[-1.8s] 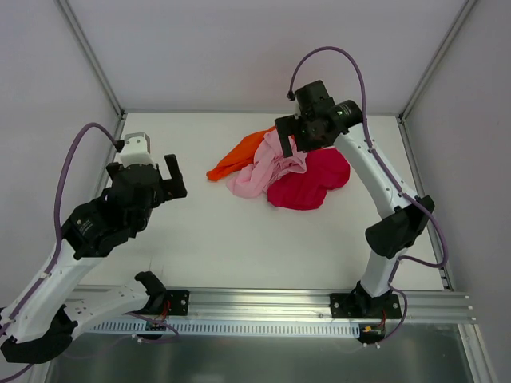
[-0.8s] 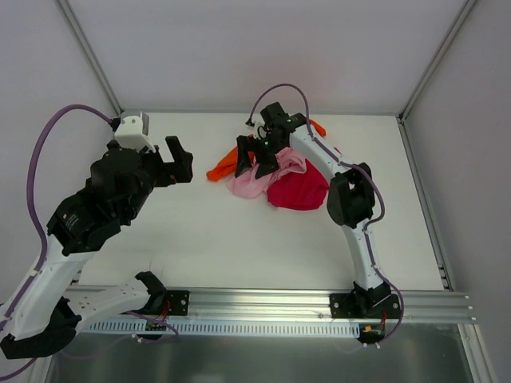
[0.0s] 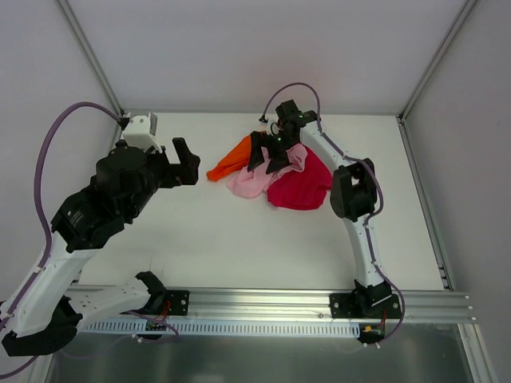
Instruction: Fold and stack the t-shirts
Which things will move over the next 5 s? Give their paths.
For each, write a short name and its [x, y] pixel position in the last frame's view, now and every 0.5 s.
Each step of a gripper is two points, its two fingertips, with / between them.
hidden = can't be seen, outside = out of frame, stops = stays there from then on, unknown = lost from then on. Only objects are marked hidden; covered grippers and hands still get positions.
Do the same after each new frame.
orange t-shirt: [259, 148] [259, 148] [264, 152] [277, 159] [287, 160] [287, 160] [287, 160] [287, 160] [312, 160] [337, 162] [351, 165]
light pink t-shirt: [265, 167] [267, 171] [280, 176] [314, 176] [344, 171] [353, 172] [353, 172] [353, 172] [370, 166] [392, 162] [409, 162]
crimson t-shirt: [308, 178] [310, 180] [320, 177] [338, 167] [341, 161] [343, 160] [343, 160] [343, 160] [357, 155] [371, 150] [378, 146]
robot's left gripper: [162, 157]/[198, 157] [167, 161]/[202, 161] [170, 164]/[205, 164] [165, 165]/[200, 165] [163, 165]/[198, 165] [168, 170]/[202, 171] [172, 172]/[206, 173] [174, 172]/[208, 173] [174, 170]/[208, 171] [170, 167]/[205, 169] [168, 172]/[203, 173]
robot's right gripper: [248, 170]/[266, 172] [242, 148]/[258, 152] [259, 190]/[280, 188] [319, 172]/[344, 169] [374, 164]/[397, 164] [342, 137]/[371, 140] [274, 158]/[294, 162] [259, 174]/[277, 178] [295, 186]/[319, 186] [362, 187]/[387, 191] [360, 185]/[386, 190]

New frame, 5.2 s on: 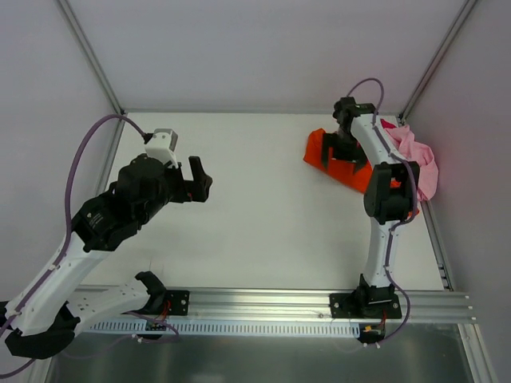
orange t-shirt: [351, 166] [351, 166] [351, 166] [351, 166] [346, 167] [320, 174] [302, 189] stops
crimson t-shirt: [378, 146] [378, 146] [378, 146] [378, 146] [377, 146] [372, 146] [367, 151] [364, 155] stops
robot's left gripper: [177, 175]/[210, 178] [221, 152]/[253, 156] [218, 145]/[250, 149] [194, 162]/[226, 165] [197, 163]/[229, 166] [206, 163]/[237, 167] [212, 160]/[242, 164] [229, 163]/[258, 167] [235, 180]/[261, 184] [239, 196]/[260, 199] [239, 194]/[260, 198]
robot's right gripper: [328, 171]/[354, 173] [331, 150]/[358, 153] [335, 154]/[358, 159] [337, 151]/[356, 155] [343, 155]/[343, 155] [276, 160]/[276, 160] [250, 163]/[263, 160] [275, 156]/[301, 150] [321, 154]/[350, 153] [318, 179]/[346, 180] [319, 187]/[347, 187]

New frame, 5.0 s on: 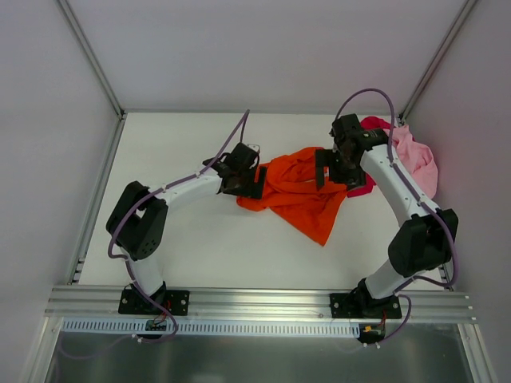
orange t-shirt: [299, 189] [299, 189] [299, 189] [299, 189] [299, 189] [299, 189] [298, 189] [296, 185] [291, 174] [260, 163] [256, 152]
robot's left gripper: [239, 193]/[260, 196] [237, 186]/[257, 189] [239, 187]/[253, 190] [246, 190]/[247, 190] [244, 189]/[244, 189] [239, 185]/[240, 185] [236, 184]/[237, 184] [234, 181]/[235, 181] [231, 166]/[232, 167] [200, 129]/[201, 128] [193, 123]/[194, 123]
robot's right gripper: [319, 188]/[346, 189] [315, 226]/[342, 227] [319, 229]/[347, 232] [321, 236]/[349, 239] [317, 260]/[343, 265] [306, 238]/[330, 241] [311, 235]/[333, 237] [320, 240]/[324, 241] [316, 198]/[316, 198] [346, 154]/[347, 154] [354, 141]/[354, 141]

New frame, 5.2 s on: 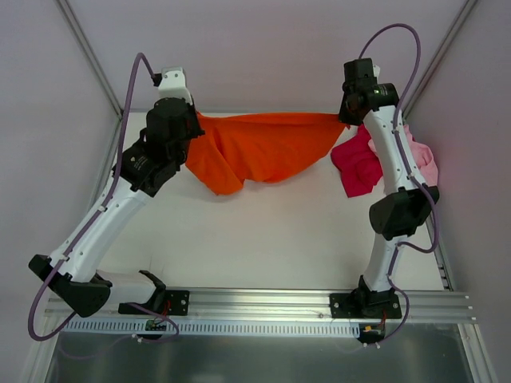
orange t-shirt: [257, 148] [255, 148] [261, 148] [261, 131] [267, 126] [274, 151] [278, 165] [264, 163] [255, 158] [255, 168] [263, 192]
robot's left gripper: [189, 111]/[190, 111] [170, 100]/[171, 100] [161, 103]/[162, 103] [165, 65]/[166, 65] [172, 60]/[173, 60] [156, 73]/[157, 73] [183, 101]/[184, 101] [190, 93]/[191, 93] [177, 88]/[178, 88] [139, 112]/[140, 112] [148, 119]/[149, 120]
robot's right gripper: [350, 122]/[350, 122] [356, 111]/[356, 111] [358, 126]/[358, 126] [369, 81]/[369, 81] [398, 88]/[398, 88] [405, 102]/[406, 102] [392, 121]/[392, 121] [362, 151]/[363, 151] [368, 136]/[368, 136] [376, 134]/[376, 134] [396, 180]/[396, 180]

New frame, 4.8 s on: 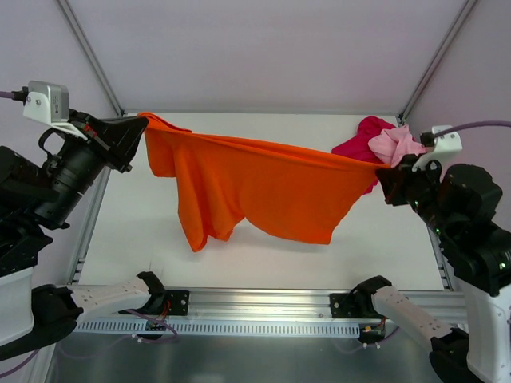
orange t-shirt: [259, 186] [268, 200] [254, 207] [249, 203] [244, 202] [255, 232] [263, 228] [264, 213] [266, 175] [275, 136] [255, 196]
robot's left gripper: [141, 115]/[142, 115] [152, 129]/[153, 130] [158, 155]/[159, 156] [168, 136]/[169, 136] [154, 157]/[155, 158] [135, 184]/[135, 184] [186, 157]/[187, 157] [204, 130]/[205, 130] [199, 90]/[200, 90] [206, 89]/[207, 89] [136, 108]/[137, 108]
robot's right gripper: [381, 169]/[381, 169] [400, 185]/[400, 185] [377, 187]/[378, 187] [357, 177]/[357, 177] [374, 184]/[374, 184] [370, 200]/[370, 200] [347, 178]/[347, 178] [328, 163]/[328, 163] [319, 103]/[320, 103] [349, 105]/[349, 105] [396, 147]/[396, 147]

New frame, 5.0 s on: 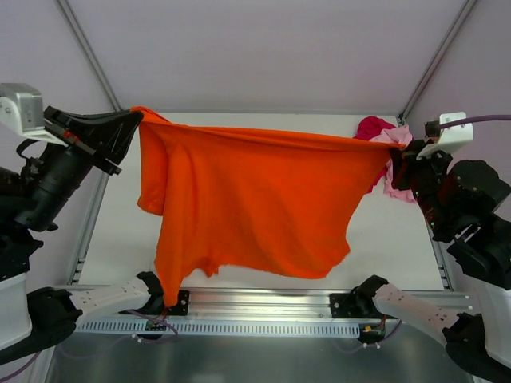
orange t-shirt: [254, 199] [263, 199] [260, 199] [260, 203] [264, 198] [269, 183] [269, 182] [269, 185] [270, 197] [270, 205] [270, 207]
robot's left gripper: [136, 108]/[137, 108] [172, 110]/[173, 110] [189, 121]/[190, 121] [195, 129]/[196, 130] [204, 129]/[205, 129] [206, 106]/[206, 106] [195, 115]/[195, 114] [204, 120]/[204, 120] [224, 141]/[225, 141] [222, 176]/[223, 176] [208, 174]/[208, 173]
robot's right gripper: [396, 147]/[396, 147] [378, 159]/[378, 159] [349, 163]/[349, 163] [333, 150]/[333, 150] [320, 122]/[320, 122] [354, 118]/[354, 118] [345, 124]/[345, 124] [348, 128]/[348, 128] [353, 144]/[353, 144] [353, 158]/[354, 158] [352, 162]/[352, 162]

